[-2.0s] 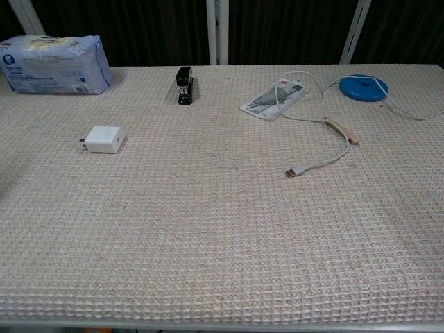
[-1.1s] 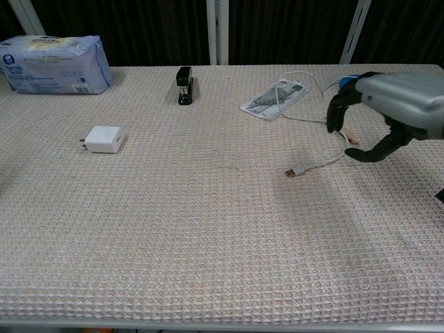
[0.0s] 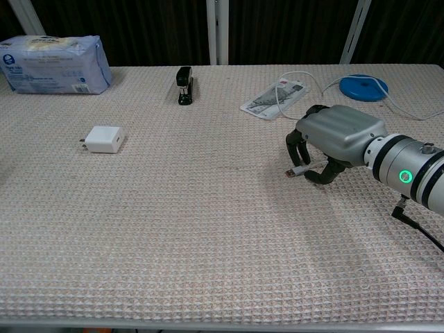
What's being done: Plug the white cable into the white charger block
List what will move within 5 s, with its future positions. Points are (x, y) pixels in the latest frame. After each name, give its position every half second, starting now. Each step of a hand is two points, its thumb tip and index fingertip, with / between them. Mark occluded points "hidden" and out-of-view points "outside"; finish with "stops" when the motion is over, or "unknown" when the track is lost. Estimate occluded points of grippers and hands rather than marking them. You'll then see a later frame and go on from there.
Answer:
white charger block: (104, 139) (104, 139) (104, 139) (104, 139) (104, 139) (104, 139) (104, 139) (104, 138) (107, 130) (126, 105) (152, 88)
white USB cable: (338, 118) (338, 118) (337, 117) (341, 109) (350, 93) (356, 88) (356, 90) (357, 91) (353, 93) (333, 97) (318, 96)
left robot hand: outside outside outside outside (52, 135)/(85, 87) (85, 148)/(107, 115) (96, 148)/(108, 124) (103, 145)/(109, 125) (108, 137)/(109, 118) (129, 112)/(128, 92) (156, 94)/(152, 74)
right robot hand: (306, 173)/(298, 165) (303, 174)/(295, 166) (299, 171)/(292, 164) (310, 145)/(303, 136) (345, 80)/(339, 69) (358, 60)/(351, 50) (360, 67)/(353, 56) (361, 69)/(355, 59) (352, 73)/(346, 63) (300, 89)/(294, 80) (243, 91)/(239, 82)

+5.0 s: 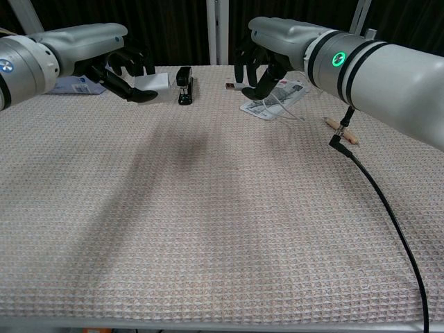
white charger block: (152, 88) (173, 85) (176, 88) (177, 89) (178, 90) (179, 83) (180, 80) (178, 77) (176, 76) (171, 76) (153, 94)
white USB cable: (318, 96) (311, 96) (307, 97) (306, 98) (305, 98) (305, 97) (304, 98) (304, 98) (302, 98) (300, 99) (292, 104)
left robot hand: (156, 94)/(152, 74) (176, 92)/(171, 70) (180, 95)/(174, 73) (181, 96)/(175, 75) (182, 96)/(176, 75) (183, 87)/(176, 69) (187, 80)/(178, 66) (190, 76)/(177, 63) (190, 75)/(176, 63) (185, 78)/(174, 66) (164, 92)/(163, 75)
right robot hand: (243, 91)/(239, 82) (220, 90)/(216, 82) (210, 91)/(207, 83) (207, 93)/(204, 85) (204, 93)/(202, 84) (203, 90)/(201, 82) (200, 91)/(198, 82) (196, 89)/(194, 80) (192, 87)/(190, 77) (194, 92)/(198, 81) (221, 91)/(224, 60)

